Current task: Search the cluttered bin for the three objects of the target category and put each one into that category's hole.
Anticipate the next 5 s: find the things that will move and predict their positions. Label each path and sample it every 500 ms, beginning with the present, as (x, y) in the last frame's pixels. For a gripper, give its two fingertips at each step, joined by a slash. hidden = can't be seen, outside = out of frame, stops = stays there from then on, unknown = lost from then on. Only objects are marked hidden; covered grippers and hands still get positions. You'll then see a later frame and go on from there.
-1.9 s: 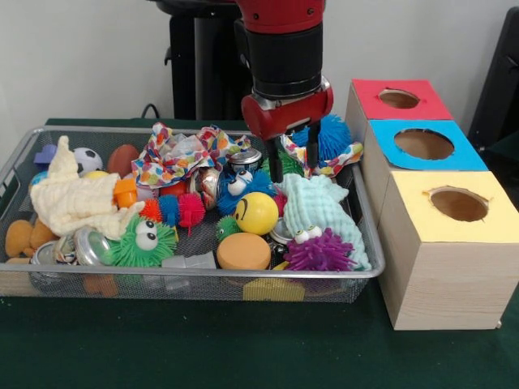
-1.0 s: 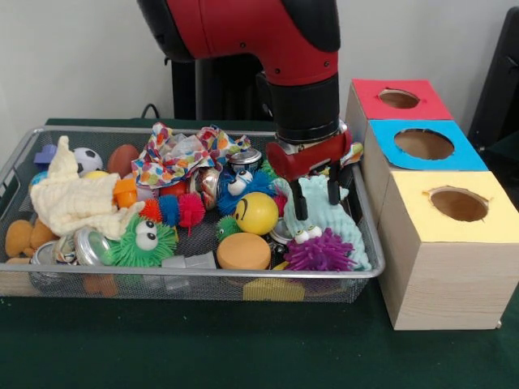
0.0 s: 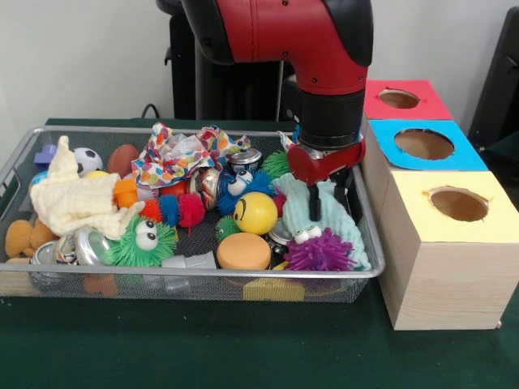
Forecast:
mint green cloth: (321, 217) (319, 216) (313, 207) (280, 178) (198, 168) (174, 166) (164, 163) (163, 169) stops
yellow smiley ball: (255, 214) (251, 212) (252, 213) (244, 214) (208, 226) (199, 235) stops
purple spiky toy: (319, 255) (318, 254) (319, 252) (331, 255) stops
gripper: (336, 208)/(318, 219) (323, 213)/(323, 213) (310, 190)/(310, 190) (252, 141)/(252, 141) (189, 131)/(189, 131) (153, 132)/(153, 132) (137, 133)/(137, 133) (149, 142)/(122, 149) (167, 137)/(139, 145) (225, 117)/(201, 124) (276, 119)/(257, 128)

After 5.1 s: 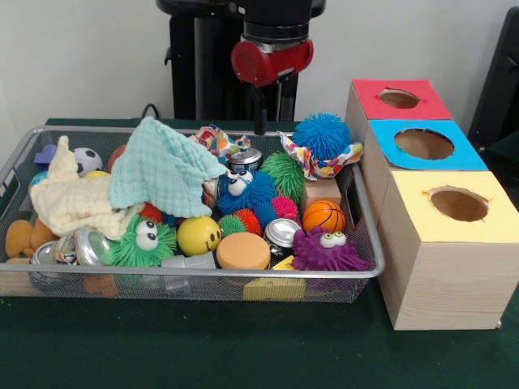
blue spiky puffer ball: (322, 138) (322, 138) (322, 138) (322, 138) (322, 138) (323, 138) (327, 139) (332, 140) (331, 140) (321, 138) (294, 135)
polka-dot paper: (320, 157) (320, 157) (320, 157) (320, 157) (320, 157) (320, 157) (322, 157) (324, 158) (323, 159) (318, 159) (302, 155)
gripper: (281, 122)/(263, 131) (294, 130)/(278, 139) (292, 130)/(276, 141) (294, 125)/(277, 136) (307, 116)/(291, 128) (320, 117)/(304, 130) (329, 125)/(314, 138) (333, 134)/(327, 139) (327, 136)/(327, 136) (316, 135)/(316, 135) (277, 121)/(277, 121)

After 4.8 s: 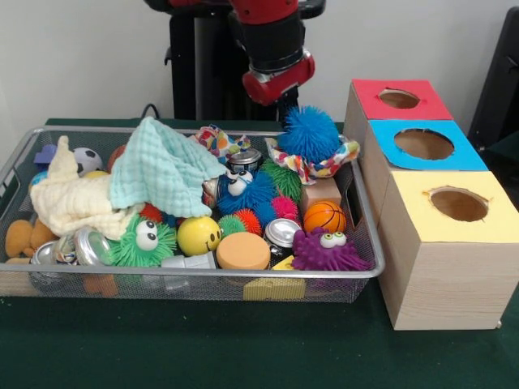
mint green cloth: (164, 170) (164, 170) (164, 170) (164, 170) (164, 170) (164, 170) (164, 170) (164, 170) (163, 171) (159, 177) (146, 182)
blue spiky puffer ball: (310, 135) (270, 136) (253, 149) (252, 160) (267, 173) (269, 206) (271, 217) stops
polka-dot paper: (312, 158) (288, 151) (290, 157) (296, 163) stops
gripper: (287, 125)/(287, 125) (258, 119)/(258, 119) (243, 133)/(243, 133) (240, 139)/(240, 139) (292, 139)/(276, 152) (308, 140)/(295, 153) (286, 144)/(270, 157) (251, 146)/(232, 159) (197, 154)/(175, 165) (178, 169)/(155, 180) (152, 185)/(129, 196)

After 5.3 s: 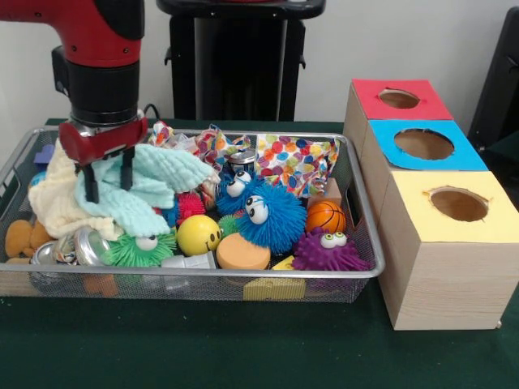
mint green cloth: (138, 184) (116, 186) (110, 187) (115, 186) stops
gripper: (126, 192)/(103, 203) (92, 199)/(69, 211) (81, 192)/(58, 205) (99, 139)/(74, 149) (139, 129)/(116, 139) (113, 154)/(96, 169) (78, 160)/(68, 180) (39, 165)/(26, 186) (26, 187)/(11, 208) (38, 215)/(23, 238) (31, 244)/(17, 268)

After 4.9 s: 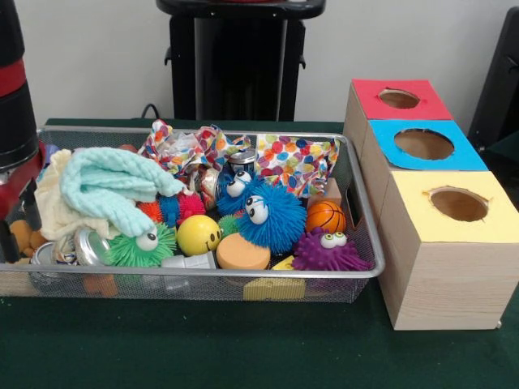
gripper: (35, 236)/(21, 259) (18, 247)/(6, 272) (1, 231)/outside outside (10, 211)/(3, 235) (52, 196)/(49, 219) (64, 196)/(62, 219) (60, 202)/(57, 226) (41, 210)/(36, 233) (34, 207)/(29, 231) (23, 207)/(17, 231)

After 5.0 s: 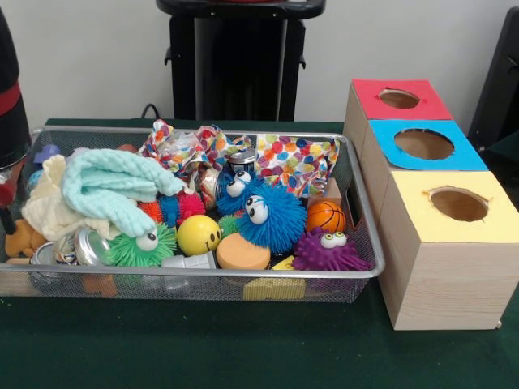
gripper: (24, 207)/(17, 231) (4, 216)/outside (6, 214)/outside (25, 212)/(19, 237) (32, 220)/(27, 243) (32, 222)/(26, 246) (38, 223)/(33, 246) (43, 229)/(38, 251) (40, 228)/(36, 250) (37, 225)/(32, 247) (35, 233)/(30, 254)

